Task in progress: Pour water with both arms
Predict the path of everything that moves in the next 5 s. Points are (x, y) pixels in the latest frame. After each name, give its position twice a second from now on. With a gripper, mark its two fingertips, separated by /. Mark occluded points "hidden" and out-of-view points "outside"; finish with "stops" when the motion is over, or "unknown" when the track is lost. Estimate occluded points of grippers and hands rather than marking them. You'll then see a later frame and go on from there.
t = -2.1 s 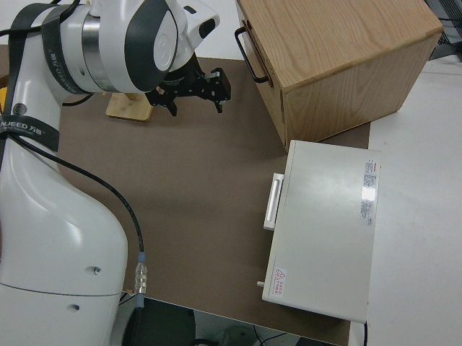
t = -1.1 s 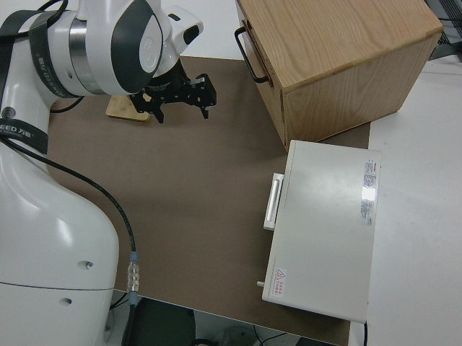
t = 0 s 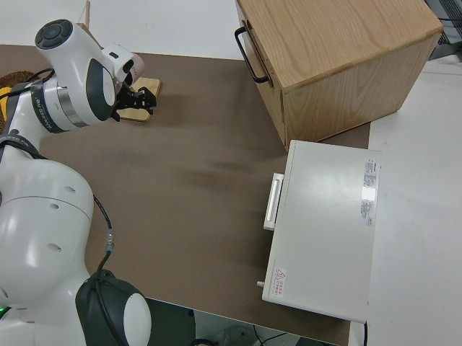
robot's right gripper: (151, 113)/(120, 119) (146, 93)/(118, 100) (147, 80)/(122, 86) (149, 74)/(125, 81) (146, 73)/(130, 77) (141, 72)/(133, 75) (138, 72)/(135, 73) (138, 72)/(137, 72) (139, 72)/(138, 72) stops

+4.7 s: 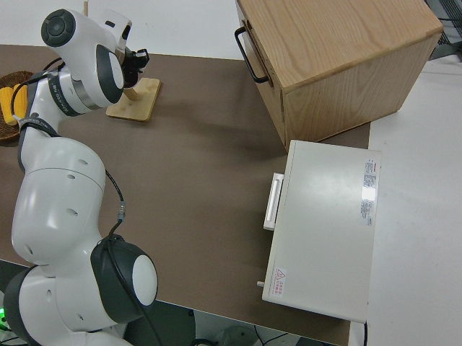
pink mug: (128, 74) (133, 72) (142, 71) (152, 70) (162, 80) (158, 98) (126, 122) (94, 146) (68, 158) (51, 158) (52, 160)
robot's right gripper: (140, 70)/(139, 71) (144, 67)/(142, 68) (156, 66)/(154, 66) (168, 65)/(166, 66) (176, 70)/(174, 71) (181, 98)/(179, 98) (158, 133)/(156, 134) (110, 155)/(108, 155) (78, 168)/(77, 167) (59, 168)/(58, 167) (54, 173)/(53, 172)

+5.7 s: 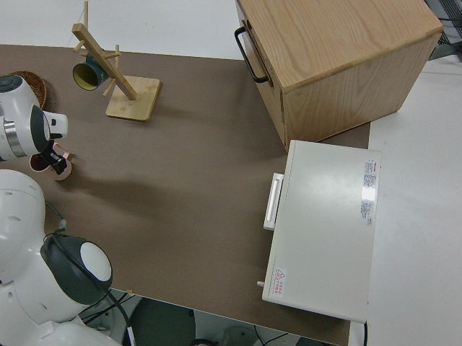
robot's left gripper: outside outside outside outside (0, 178)/outside (7, 184)/outside (14, 188)/(0, 184) (18, 188)/(4, 184) (21, 191)/(8, 187) (22, 195)/(9, 191) (22, 188)/(8, 185)
robot's right gripper: (60, 171)/(42, 159) (52, 160)/(28, 144) (81, 148)/(54, 137) (135, 137)/(103, 135) (194, 129)/(155, 129) (219, 126)/(179, 126) (224, 122)/(183, 122) (227, 119)/(185, 118) (220, 118)/(179, 118) stops

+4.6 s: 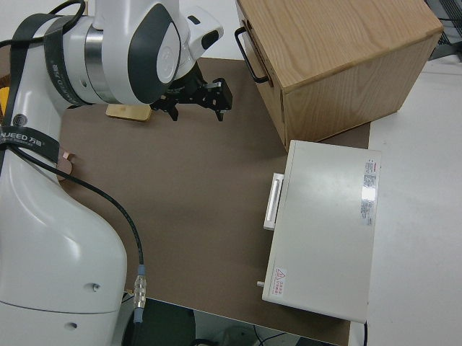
robot's left gripper: (22, 194)/(9, 190) (22, 187)/(8, 184) (22, 187)/(8, 183) (18, 189)/(4, 185) (21, 189)/(7, 185) (20, 189)/(5, 185) (20, 188)/(5, 185) (17, 187)/(2, 184) (16, 186)/(0, 183) stops

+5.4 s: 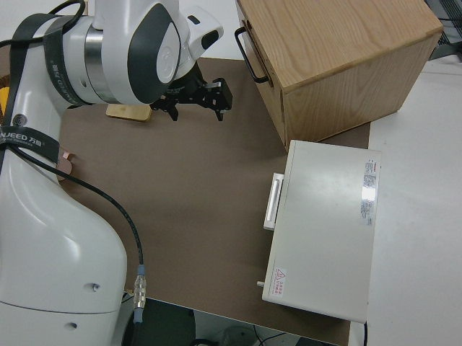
robot's left gripper: (18, 189)/(3, 186) (23, 181)/(8, 178) (10, 170)/outside outside outside outside outside outside outside outside outside

